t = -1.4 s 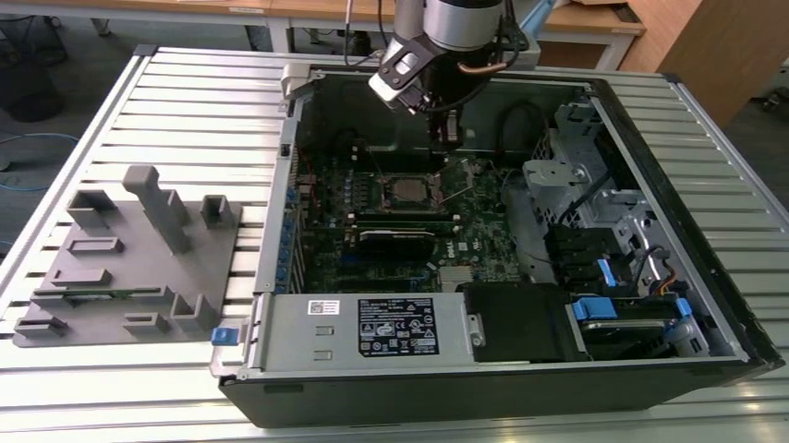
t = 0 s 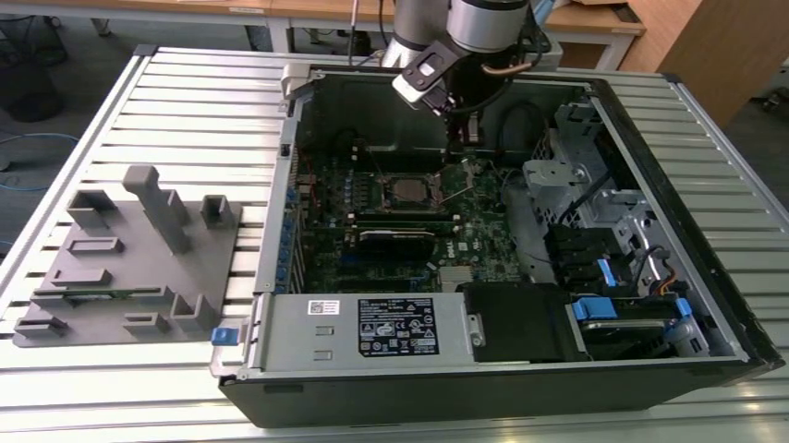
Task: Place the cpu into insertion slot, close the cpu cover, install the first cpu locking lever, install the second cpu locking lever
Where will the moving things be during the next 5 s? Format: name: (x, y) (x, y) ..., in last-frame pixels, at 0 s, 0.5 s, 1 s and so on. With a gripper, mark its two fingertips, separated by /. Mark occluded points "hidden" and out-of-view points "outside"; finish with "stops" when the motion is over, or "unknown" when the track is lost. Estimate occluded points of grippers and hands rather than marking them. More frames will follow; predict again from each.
gripper: (452, 172)/(452, 172) (458, 172)/(458, 172) (464, 172)/(464, 172) (468, 172)/(468, 172) (470, 172)/(470, 172) (474, 172)/(474, 172) (476, 172)/(476, 172) stops

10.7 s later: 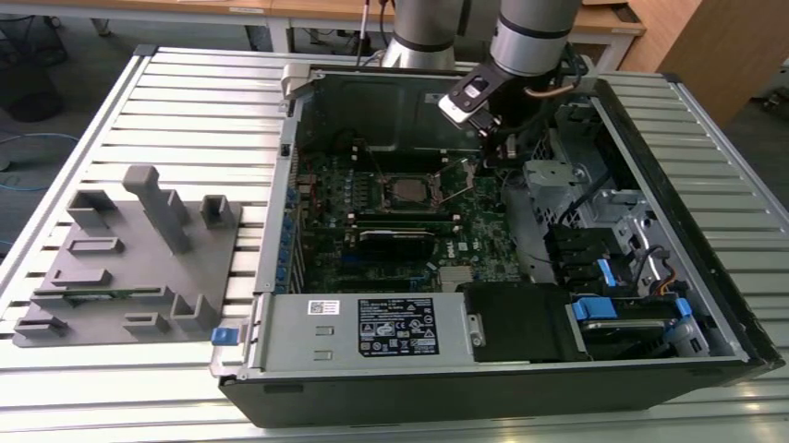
metal CPU socket cover: (455, 180) (455, 180) (451, 177) (447, 176) (442, 175) (438, 175) (435, 175) stops
gripper: (484, 183)/(484, 183) (479, 184)/(479, 184) (471, 184)/(471, 184) (463, 185)/(463, 185) (454, 185)/(454, 185) (444, 185)/(444, 185) (438, 186)/(438, 186) stops

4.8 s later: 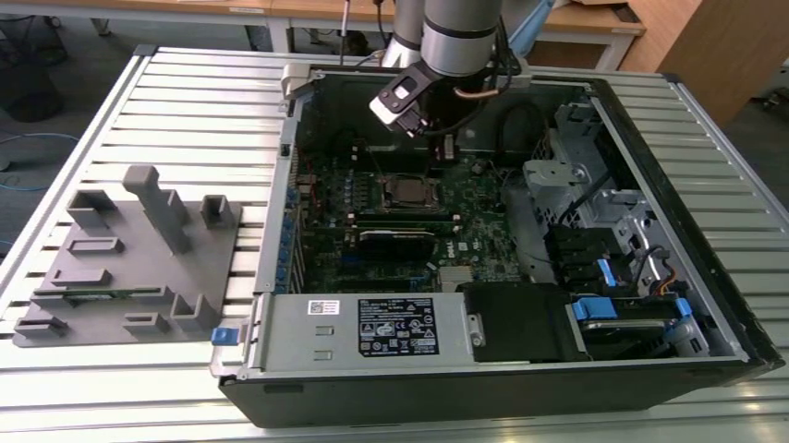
metal CPU socket cover: (433, 175) (428, 176) (424, 178) (420, 180) (418, 182) stops
gripper: (434, 186)/(434, 186) (428, 186)/(427, 186) (422, 187)/(422, 187) (415, 187)/(415, 187) stops

